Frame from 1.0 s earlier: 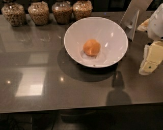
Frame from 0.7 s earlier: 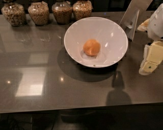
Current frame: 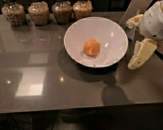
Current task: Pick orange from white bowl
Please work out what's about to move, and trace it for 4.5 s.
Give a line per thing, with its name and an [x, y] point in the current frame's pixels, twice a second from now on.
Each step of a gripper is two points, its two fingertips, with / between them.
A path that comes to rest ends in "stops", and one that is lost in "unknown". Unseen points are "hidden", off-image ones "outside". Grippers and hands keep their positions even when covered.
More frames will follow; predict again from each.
robot gripper: [131, 68]/[127, 24] [116, 59]/[113, 17] [106, 54]/[104, 14] [101, 56]/[99, 18] [96, 57]/[94, 23] [93, 59]/[90, 26] [92, 61]/[88, 30] [93, 61]/[89, 35] [91, 56]/[90, 39] [92, 57]/[92, 39]

